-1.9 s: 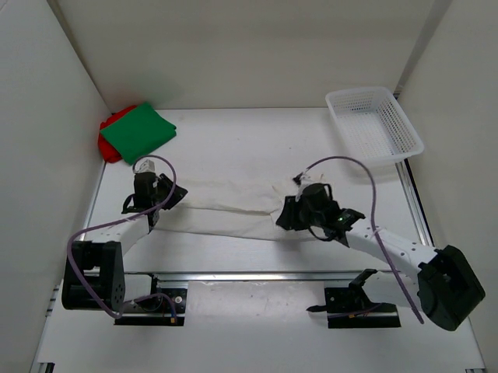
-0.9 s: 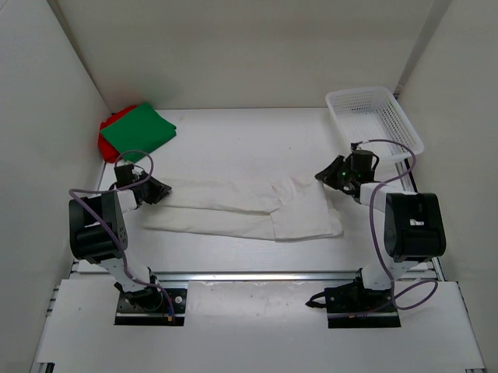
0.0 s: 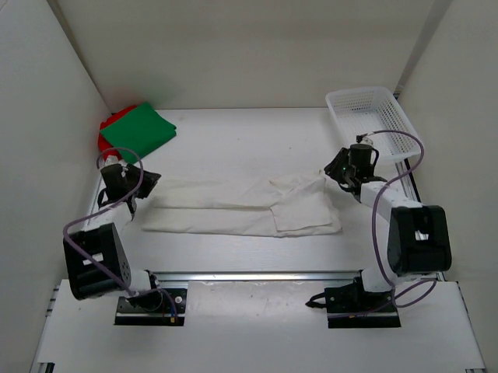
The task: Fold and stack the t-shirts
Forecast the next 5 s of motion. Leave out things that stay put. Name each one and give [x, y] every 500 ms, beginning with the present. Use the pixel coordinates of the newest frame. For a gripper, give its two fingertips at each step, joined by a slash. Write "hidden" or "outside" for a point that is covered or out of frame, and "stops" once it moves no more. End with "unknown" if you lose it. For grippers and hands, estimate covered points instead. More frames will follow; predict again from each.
white t-shirt: [249, 206] [249, 206] [249, 206] [249, 206] [249, 206] [249, 208] [249, 208] [247, 208] [247, 208] [247, 208] [243, 190]
robot's left gripper: [156, 180]/[159, 175] [166, 189]/[167, 189] [163, 192]/[164, 191] [164, 193]/[165, 192] [162, 190]/[163, 189] [160, 189]/[161, 188] [152, 188]/[153, 187] [199, 187]/[201, 186] [171, 197]/[172, 196] [198, 164]/[202, 162] [212, 206]/[217, 204]
robot's right gripper: [326, 168]/[331, 171] [272, 202]/[273, 202] [201, 187]/[202, 187] [180, 194]/[182, 193] [180, 202]/[181, 201] [178, 219]/[179, 217] [186, 215]/[187, 214] [302, 181]/[303, 181] [317, 183]/[318, 183] [289, 193]/[290, 194] [263, 141]/[265, 142]

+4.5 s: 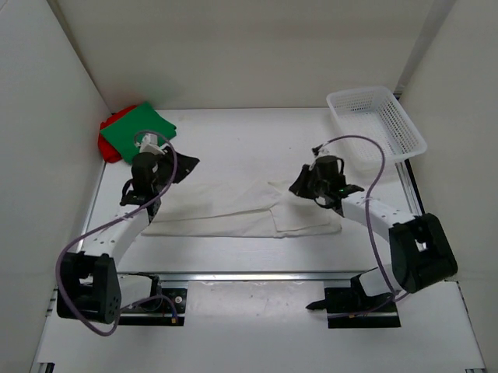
white t-shirt: [247, 209] [243, 191] [239, 172] [238, 159] [248, 164] [257, 169] [263, 176] [266, 185] [268, 178] [271, 167] [272, 161]
robot's left gripper: [194, 162]/[197, 160] [213, 207]/[218, 205] [203, 219]/[209, 217] [194, 218]/[200, 215] [194, 223]/[201, 220] [201, 230]/[213, 228] [217, 225]/[224, 224] [222, 235]/[222, 235] [219, 233]/[219, 233] [237, 171]/[237, 171] [234, 160]/[238, 158]
robot's right gripper: [291, 188]/[293, 188] [263, 146]/[264, 146] [251, 137]/[265, 135] [229, 195]/[240, 196] [257, 189]/[260, 190] [281, 220]/[291, 223] [280, 235]/[282, 235] [280, 257]/[281, 257] [291, 239]/[292, 240] [302, 184]/[304, 185] [303, 163]/[309, 168]

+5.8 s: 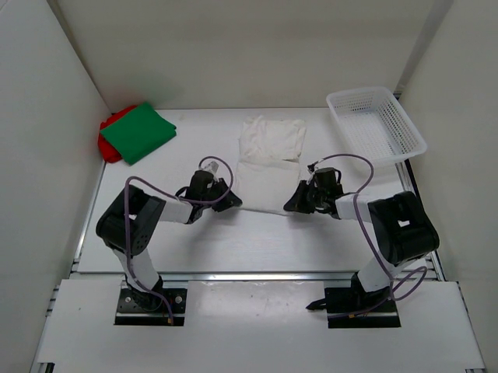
white t-shirt: [269, 165] [263, 176] [261, 178] [260, 188] [258, 185] [256, 176] [255, 169] [253, 172] [249, 187] [249, 194] [248, 196]
robot's left gripper: [239, 203]/[241, 202] [218, 224]/[226, 221] [233, 226]/[243, 223] [238, 229]/[238, 229] [224, 238]/[224, 238] [221, 161]/[221, 161] [207, 152]/[212, 148] [240, 185]/[243, 183] [234, 210]/[238, 208] [223, 171]/[226, 168] [204, 181]/[212, 172]
robot's right gripper: [285, 207]/[287, 207] [291, 216]/[298, 218] [298, 219]/[307, 223] [295, 227]/[296, 228] [290, 245]/[292, 245] [282, 150]/[283, 150] [276, 135]/[285, 139] [276, 175]/[278, 175] [282, 202]/[283, 202] [260, 167]/[261, 168] [261, 168]/[264, 169]

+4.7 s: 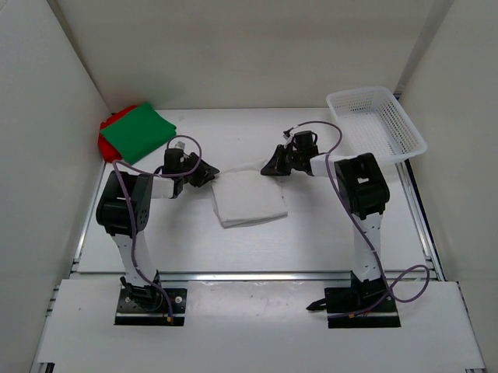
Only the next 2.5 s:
white t-shirt: [248, 195] [247, 197] [249, 194] [249, 143] [158, 133] [146, 132]
robot's left gripper: [213, 176]/[218, 171] [200, 188]/[211, 179] [217, 203]/[227, 198] [246, 147]/[246, 147] [132, 133]/[142, 118] [125, 166]/[136, 148]
robot's right gripper: [262, 171]/[263, 172] [258, 158]/[268, 161] [262, 190]/[275, 192] [277, 208]/[290, 211] [274, 215]/[287, 218] [265, 227]/[282, 226]

